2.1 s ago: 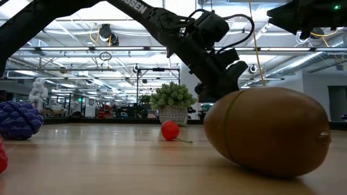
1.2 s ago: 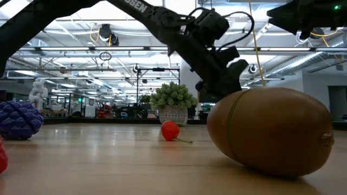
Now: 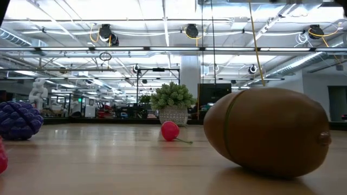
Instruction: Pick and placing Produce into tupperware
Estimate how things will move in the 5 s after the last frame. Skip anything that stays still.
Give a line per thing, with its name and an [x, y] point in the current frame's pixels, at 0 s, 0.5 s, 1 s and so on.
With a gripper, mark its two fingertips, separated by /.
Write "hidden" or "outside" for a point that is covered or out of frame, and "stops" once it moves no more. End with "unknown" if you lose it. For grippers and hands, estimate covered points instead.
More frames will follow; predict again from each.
brown toy kiwi: [267, 132] [272, 133] [267, 132] [270, 133] [269, 132] [268, 132] [269, 132] [269, 132] [268, 132] [268, 132] [260, 131]
robot's right gripper: outside outside outside outside outside outside outside outside outside/[247, 32] outside/[267, 84] [219, 72]/[250, 121]

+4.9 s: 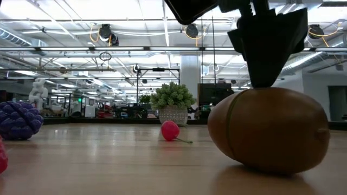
brown toy kiwi: [268, 131] [226, 131] [183, 132] [170, 133] [196, 133] [188, 134] [169, 135] [164, 134] [164, 134] [193, 127] [229, 127]
robot's left gripper: outside outside outside outside outside [120, 5]/[113, 0] stops
robot's right gripper: [222, 65]/[253, 118] [231, 77]/[259, 122] [237, 96]/[263, 129] [175, 59]/[214, 114] [170, 73]/[203, 118] [176, 123]/[210, 155] [144, 106]/[184, 149] [128, 92]/[170, 142] [131, 94]/[172, 143] [142, 120]/[182, 158] [153, 167]/[191, 191]

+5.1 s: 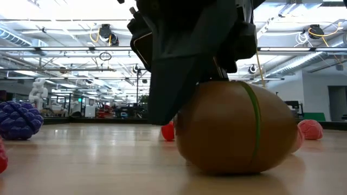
brown toy kiwi: [236, 127] [255, 127] [260, 125] [237, 123] [235, 123] [249, 123] [234, 123] [235, 122] [242, 122] [247, 122] [242, 123]
pink toy peach: [283, 135] hidden hidden [314, 131] [335, 133] stops
robot's left gripper: [122, 5]/[115, 1] [122, 5]/[115, 1] [121, 5]/[114, 1] [121, 5]/[114, 1] [122, 5]/[114, 1] [123, 5]/[116, 1] [128, 4]/[123, 0] stops
robot's right gripper: [164, 173]/[196, 192] [181, 175]/[204, 193] [218, 165]/[229, 174] [183, 130]/[196, 141] [196, 100]/[206, 110] [250, 93]/[237, 100] [238, 95]/[217, 97] [249, 94]/[212, 93] [266, 135]/[226, 128] [264, 140]/[222, 131] [260, 140]/[219, 130]

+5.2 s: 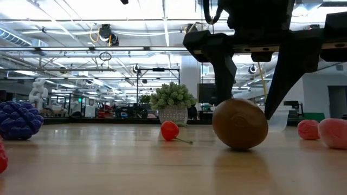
brown toy kiwi: [240, 123] [233, 123] [226, 122] [216, 121] [212, 123] [198, 123] stops
robot's left gripper: [126, 5]/[123, 2] [126, 5]/[123, 2] [126, 6]/[123, 2] [129, 10]/[127, 7] [129, 10]/[127, 7] [129, 10]/[127, 6] [130, 9]/[129, 6] stops
robot's right gripper: [256, 139]/[219, 130] [255, 138]/[219, 129] [243, 135]/[211, 128] [230, 134]/[202, 124] [234, 134]/[205, 124] [217, 126]/[190, 117] [216, 125]/[192, 117] [220, 123]/[192, 114] [205, 111]/[179, 104] [205, 107]/[170, 98] [221, 119]/[177, 106]

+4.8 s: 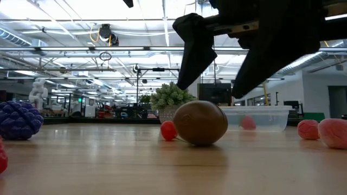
brown toy kiwi: [201, 123] [202, 123] [202, 123] [202, 123] [202, 123] [214, 95] [226, 67] [240, 60] [255, 87] [264, 108] [264, 113]
robot's right gripper: [223, 119]/[178, 106] [212, 125]/[174, 113] [224, 150]/[184, 135] [211, 149]/[180, 135] [206, 148]/[183, 137] [212, 113]/[190, 109] [224, 71]/[214, 67] [238, 65]/[233, 64] [258, 105]/[253, 102] [261, 123]/[256, 120] [260, 124]/[255, 120]

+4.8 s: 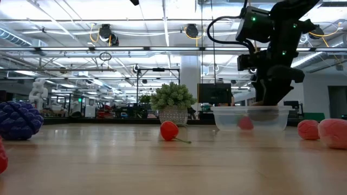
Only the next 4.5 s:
brown toy kiwi: [264, 111] [265, 116] [265, 119] stops
robot's left gripper: [137, 6]/[136, 2] [137, 6]/[136, 2] [137, 6]/[137, 2] [139, 3]/outside [71, 57]/[71, 58] [35, 69]/[39, 71] [34, 71]/[34, 73] [65, 70]/[59, 74] [59, 71]/[44, 74] [41, 68]/outside
robot's right gripper: [260, 124]/[255, 120] [258, 124]/[253, 117] [244, 105]/[238, 101] [226, 56]/[218, 62] [244, 39]/[227, 51] [246, 37]/[227, 49] [253, 33]/[232, 50] [254, 27]/[235, 50] [246, 13]/[229, 41] outside/[208, 8]

